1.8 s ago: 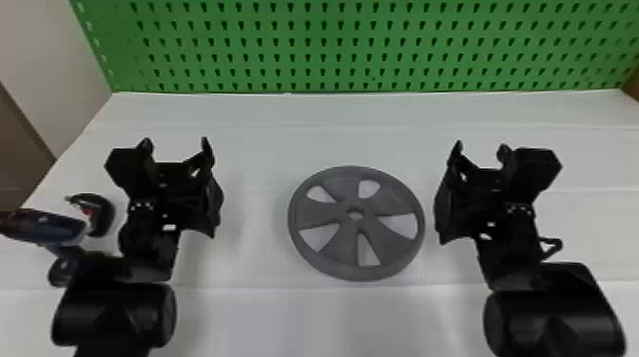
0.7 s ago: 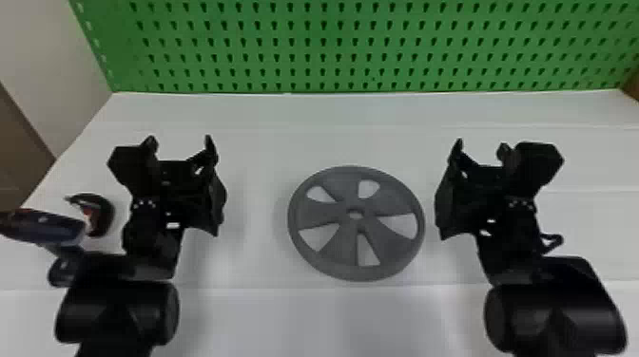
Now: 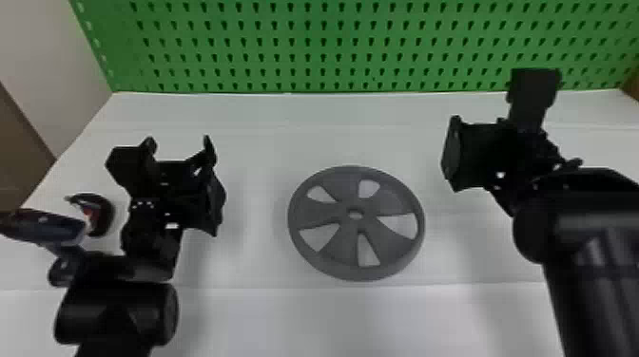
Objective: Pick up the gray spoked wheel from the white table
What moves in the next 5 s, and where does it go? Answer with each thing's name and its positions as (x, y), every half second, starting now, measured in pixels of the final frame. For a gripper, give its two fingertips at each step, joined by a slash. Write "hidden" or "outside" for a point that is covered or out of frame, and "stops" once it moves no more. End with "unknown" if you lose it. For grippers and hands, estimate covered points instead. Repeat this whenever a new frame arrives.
robot's right gripper: (459, 121)/(497, 122) (456, 122)/(492, 122) (455, 141)/(489, 141) (448, 166)/(480, 165) (445, 184)/(476, 183) (451, 201)/(482, 200) (453, 206)/(484, 204) (449, 206)/(480, 204) (455, 203)/(487, 198) (436, 206)/(469, 202) (407, 210)/(439, 205)

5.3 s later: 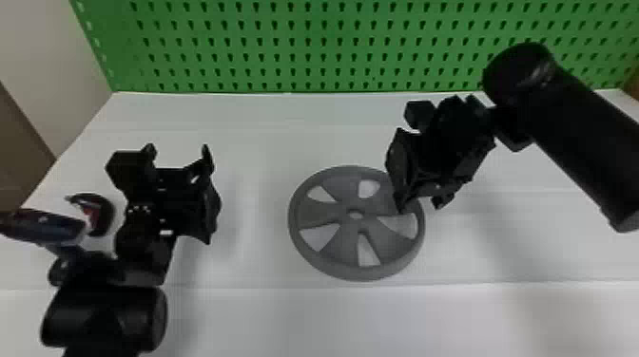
robot's right gripper: (401, 213)/(432, 208) (403, 213)/(435, 208) (407, 209)/(439, 209) (408, 206)/(440, 207) (410, 209)/(446, 209) (411, 218)/(446, 219) (402, 228)/(437, 230) (401, 231)/(436, 235) (404, 228)/(439, 231) (411, 229)/(433, 230) (418, 230)/(424, 231)

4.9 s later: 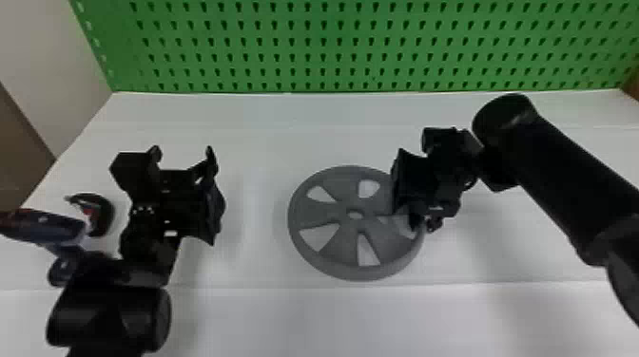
gray spoked wheel: (356, 222) (355, 224) (356, 219) (362, 205) (362, 204) (368, 175) (368, 130) (368, 106) (374, 93) (382, 95) (378, 107)
robot's left gripper: (166, 149)/(214, 150) (166, 149)/(214, 150) (165, 151)/(213, 152) (165, 151)/(213, 152) (166, 150)/(214, 151) (165, 151)/(212, 152) (162, 153)/(209, 153) (156, 152)/(204, 152) (154, 144)/(202, 144) (156, 140)/(205, 139) (161, 139)/(209, 139)
robot's right gripper: (417, 230)/(425, 231) (417, 230)/(422, 230) (418, 225)/(423, 225) (424, 212)/(429, 212) (425, 210)/(430, 210) (431, 180)/(436, 181) (428, 141)/(433, 142) (429, 115)/(435, 116) (437, 101)/(442, 102) (454, 95)/(459, 96) (446, 111)/(452, 111)

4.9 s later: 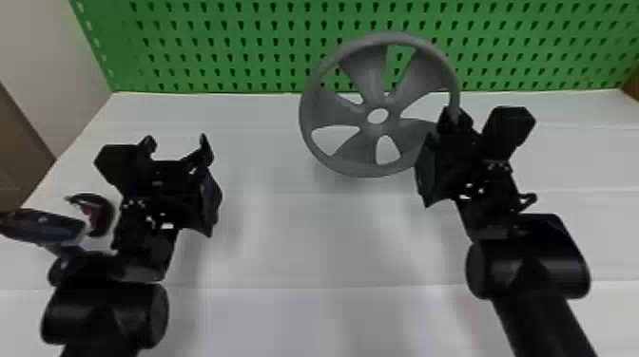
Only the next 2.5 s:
gray spoked wheel: (379, 105) (373, 114) (370, 123) stops
robot's right gripper: (447, 109)/(453, 109) (441, 118)/(447, 119) (437, 126)/(443, 126) stops

